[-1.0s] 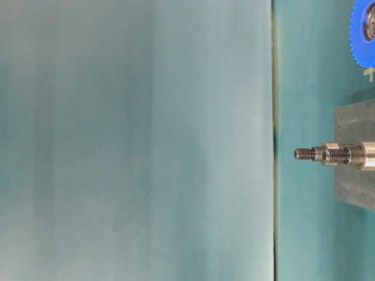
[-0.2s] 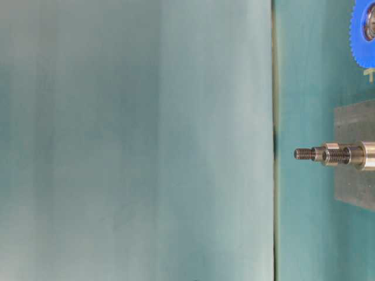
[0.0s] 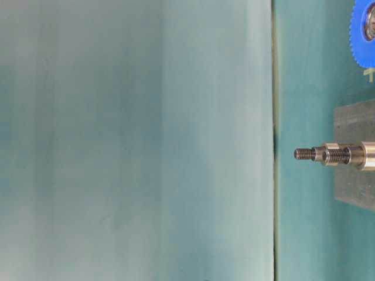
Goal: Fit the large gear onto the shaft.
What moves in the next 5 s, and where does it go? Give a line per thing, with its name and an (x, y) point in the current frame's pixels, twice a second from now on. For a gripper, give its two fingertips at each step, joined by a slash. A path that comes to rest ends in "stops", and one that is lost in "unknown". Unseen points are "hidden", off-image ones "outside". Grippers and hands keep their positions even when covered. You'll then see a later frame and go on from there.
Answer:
large blue gear: (373, 25) (373, 25) (373, 25) (373, 25) (368, 28) (348, 46) (296, 106) (287, 146) (294, 151) (296, 151) (309, 153)
robot's right gripper: outside (330, 16)/(314, 20) (366, 34)/(335, 35) outside/(349, 29) outside/(361, 27) (354, 40)/(338, 41) (278, 116)/(270, 110) (274, 150)/(266, 142) (282, 153)/(273, 144) (283, 152)/(274, 144) (287, 153)/(277, 143)

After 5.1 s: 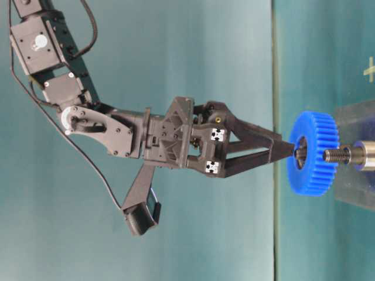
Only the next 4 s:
robot's right gripper: (289, 155)/(274, 142) (274, 167)/(262, 151) (298, 188)/(283, 170) (272, 185)/(261, 168) (290, 149)/(274, 134) (312, 144)/(293, 131) (269, 148)/(256, 134) (246, 80)/(237, 77) (256, 43)/(243, 50)

